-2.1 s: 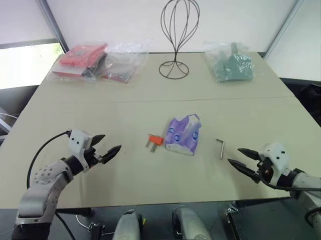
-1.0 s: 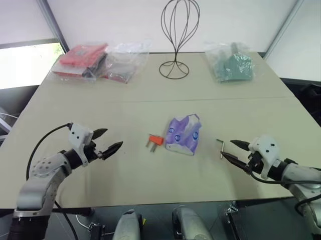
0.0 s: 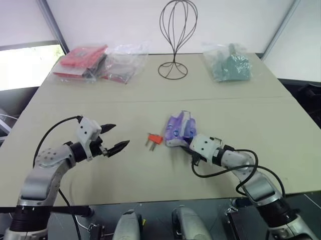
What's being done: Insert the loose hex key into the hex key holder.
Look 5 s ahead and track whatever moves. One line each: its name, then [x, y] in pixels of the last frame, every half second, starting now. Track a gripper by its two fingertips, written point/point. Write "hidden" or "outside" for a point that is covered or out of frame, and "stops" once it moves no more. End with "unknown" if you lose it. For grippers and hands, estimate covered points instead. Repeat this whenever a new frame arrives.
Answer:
purple tissue pack: [181, 130] [206, 111] [262, 112] [268, 118] stops
orange hex key holder with keys: [154, 140] [154, 140] [151, 140] [152, 140] [152, 140] [151, 139] [150, 139] [155, 120] [160, 105] [160, 108] [158, 110]
left gripper: [130, 140]/[116, 125] [131, 141]/[117, 126] [134, 142]/[121, 126] [134, 142]/[121, 127] [131, 144]/[119, 128] [128, 146]/[116, 130] [126, 147]/[114, 130] [129, 134]/[119, 119] [136, 122]/[127, 108] [155, 115]/[149, 102] [162, 114]/[158, 101]
right gripper: [179, 145]/[184, 138] [202, 124]/[208, 119] [251, 119]/[263, 114] [255, 125]/[280, 118] [217, 133]/[237, 122] [180, 140]/[193, 125] [149, 145]/[156, 131] [158, 125]/[162, 113] [165, 110]/[166, 99] [166, 113]/[166, 102] [164, 115]/[164, 104]

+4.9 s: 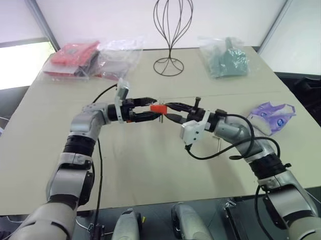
orange hex key holder with keys: [159, 110] [158, 111] [158, 113] [155, 113] [149, 114] [145, 121] [147, 124] [149, 119] [152, 115] [158, 109] [161, 106]
silver hex key: [219, 145] [219, 145] [219, 145] [219, 145] [218, 144] [218, 144] [216, 143] [202, 118] [189, 93] [176, 80] [171, 82]
left gripper: [161, 114]/[157, 101] [163, 114]/[158, 104] [164, 114]/[159, 107] [163, 113]/[157, 107] [156, 115]/[150, 109] [152, 121]/[146, 116] [154, 124]/[148, 119] [156, 119]/[150, 115] [158, 115]/[153, 110] [165, 109]/[159, 103] [168, 106]/[162, 100]
right gripper: [164, 115]/[165, 104] [164, 116]/[164, 105] [164, 117]/[164, 106] [167, 125]/[169, 103] [211, 124]/[233, 113] [209, 142]/[231, 135] [205, 139]/[224, 133] [195, 112]/[207, 108] [185, 86]/[190, 83] [174, 72]/[176, 70] [168, 73]/[171, 71]

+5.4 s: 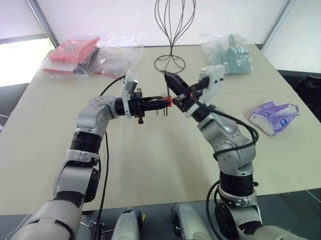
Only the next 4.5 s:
purple tissue pack: [273, 118] [273, 118] [273, 118] [273, 118] [273, 118] [273, 118] [273, 118] [271, 118] [261, 115] [257, 113]
orange hex key holder with keys: [164, 103] [165, 104] [167, 104] [166, 102] [165, 101] [160, 104] [143, 122] [133, 131] [122, 131] [115, 131]
silver hex key: [167, 83] [169, 83] [171, 85] [171, 84] [170, 95] [165, 104] [149, 124] [138, 133] [126, 133] [119, 132]
left gripper: [170, 104]/[165, 97] [171, 105]/[165, 98] [173, 104]/[167, 98] [172, 100]/[166, 95] [172, 100]/[166, 94] [166, 104]/[160, 98] [149, 121]/[144, 117] [142, 132]/[136, 127] [128, 134]/[119, 123] [117, 134]/[105, 121]
right gripper: [164, 74]/[167, 72] [166, 74]/[168, 72] [169, 75]/[171, 73] [169, 74]/[172, 72] [167, 82]/[173, 77] [167, 90]/[183, 80] [164, 117]/[180, 99] [159, 132]/[173, 110] [159, 132]/[173, 111] [162, 134]/[176, 114]

